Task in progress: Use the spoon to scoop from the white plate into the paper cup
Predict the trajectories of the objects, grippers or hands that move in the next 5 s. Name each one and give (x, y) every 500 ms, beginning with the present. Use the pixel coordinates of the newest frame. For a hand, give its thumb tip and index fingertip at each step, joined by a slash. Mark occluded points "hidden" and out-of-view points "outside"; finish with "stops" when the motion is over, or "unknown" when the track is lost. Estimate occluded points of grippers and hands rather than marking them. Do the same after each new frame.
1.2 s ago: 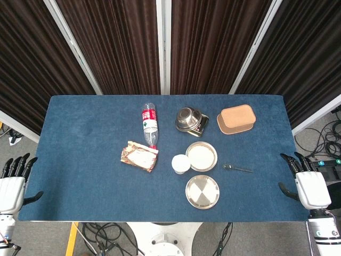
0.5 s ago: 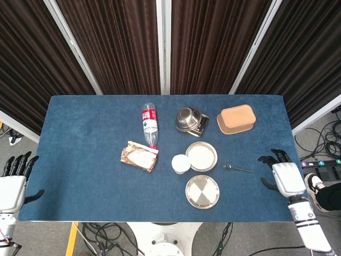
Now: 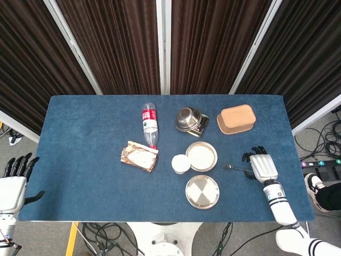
clear plastic spoon: (237, 169) (237, 169) (237, 168) (238, 168) (241, 167) (233, 152) (212, 152) (205, 154) (211, 151) (207, 151) (197, 154)
right robot hand: (245, 172)/(243, 161) (242, 172)/(241, 165) (241, 172)/(240, 167) (240, 170)/(239, 166) (242, 169)/(240, 164) (236, 150)/(231, 143) (214, 151)/(209, 145) (207, 152)/(201, 145) (213, 150)/(208, 143) (210, 149)/(203, 142) (201, 151)/(191, 143)

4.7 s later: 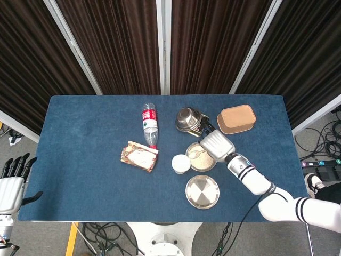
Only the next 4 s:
clear plastic spoon: (204, 151) (192, 155) (187, 155) (187, 153) (190, 152) (201, 165) (206, 181) (203, 188) (203, 190)
right robot hand: (207, 150)/(199, 142) (197, 151)/(186, 144) (191, 152)/(183, 146) (191, 151)/(187, 146) (195, 150)/(186, 147) (204, 163)/(194, 159) (208, 179)/(201, 173) (205, 187)/(197, 179) (237, 182)/(231, 161)

